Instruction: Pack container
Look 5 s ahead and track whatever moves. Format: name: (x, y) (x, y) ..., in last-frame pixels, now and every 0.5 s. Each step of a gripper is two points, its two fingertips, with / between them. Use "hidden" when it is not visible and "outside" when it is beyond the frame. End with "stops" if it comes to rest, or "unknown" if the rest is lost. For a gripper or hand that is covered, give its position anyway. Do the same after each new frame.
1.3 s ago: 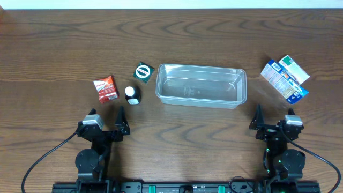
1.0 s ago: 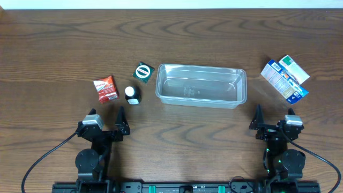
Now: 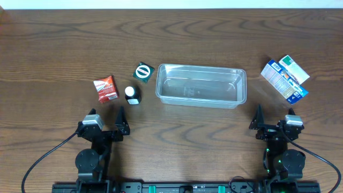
blue and white fever patch box: (284, 81) (284, 81) (284, 81) (284, 81) (284, 81) (284, 81) (285, 81) (288, 74) (250, 43) (223, 72) (215, 85)
robot's right gripper: (260, 106)/(289, 110) (262, 103)/(292, 108) (268, 83)/(301, 85) (290, 46)/(318, 53) (281, 64)/(307, 65) (274, 76)/(295, 76) (285, 79)/(288, 79) (293, 67)/(293, 67) (254, 47)/(254, 47) (227, 73)/(227, 73) (218, 83)/(218, 83)

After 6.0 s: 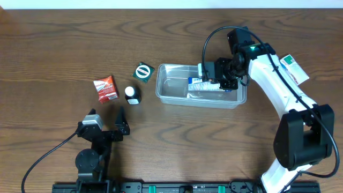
blue and white fever patch box: (212, 85) (211, 85) (211, 85) (212, 85) (214, 84) (215, 86) (215, 89) (214, 92) (214, 93) stops
robot's right gripper: (212, 82)/(212, 82) (211, 82)/(211, 82) (212, 82)/(212, 82) (215, 83)/(215, 81) (215, 88)/(215, 77) (209, 93)/(209, 84) (202, 95)/(208, 77) (202, 89)/(202, 89) (212, 96)/(212, 96) (215, 98)/(215, 98) (218, 98)/(218, 98)

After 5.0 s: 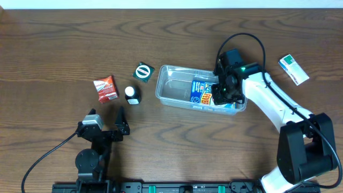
blue and white fever patch box: (213, 94) (213, 94) (213, 94) (214, 90) (215, 86) stops
robot's right gripper: (218, 98)/(218, 98) (221, 73)/(221, 73) (222, 87)/(222, 87) (230, 81)/(230, 81) (231, 70)/(231, 70) (231, 68)/(235, 67) (277, 46)/(306, 50) (301, 65)/(325, 75) (295, 72)/(320, 75) (293, 75)/(318, 75) (289, 77)/(312, 77)

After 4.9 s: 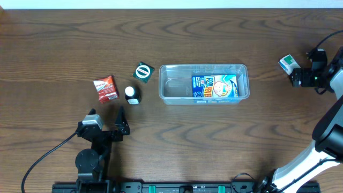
small white and green box: (294, 70) (292, 69) (291, 68) (290, 67) (291, 65) (289, 51) (242, 64) (229, 68) (222, 71) (218, 86) (217, 90)
robot's right gripper: (290, 77)/(314, 77) (287, 79)/(308, 79) (287, 77)/(301, 78) (280, 75)/(292, 77) (286, 73)/(295, 75) (282, 61)/(291, 62) (240, 77)/(249, 74) (228, 81)/(234, 74) (227, 81)/(233, 73) (224, 88)/(229, 77) (223, 91)/(226, 80)

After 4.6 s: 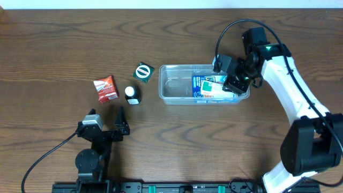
robot's right gripper: (224, 90)/(228, 78) (221, 91)/(225, 80) (195, 85)/(202, 75) (187, 84)/(195, 82) (199, 78)/(209, 78) (200, 75)/(209, 75) (199, 79)/(208, 78) (198, 84)/(207, 83) (201, 84)/(210, 83) (207, 75)/(220, 74) (249, 62)/(273, 66)

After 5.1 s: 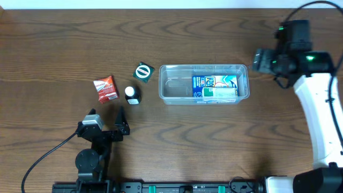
small red box: (106, 89) (106, 89) (106, 89) (106, 89) (106, 89) (106, 89) (105, 90) (104, 87) (127, 68) (168, 69) hidden
robot's left gripper: (95, 109)/(122, 108) (95, 109)/(122, 108) (97, 113)/(122, 109) (90, 83)/(117, 75) (95, 91)/(119, 82) (93, 95)/(117, 88) (98, 98)/(117, 93) (101, 96)/(114, 93) (121, 72)/(134, 69) (168, 79)/(182, 80) (180, 89)/(195, 91)
robot's right gripper: (258, 60)/(285, 68) (281, 67)/(308, 81) stops

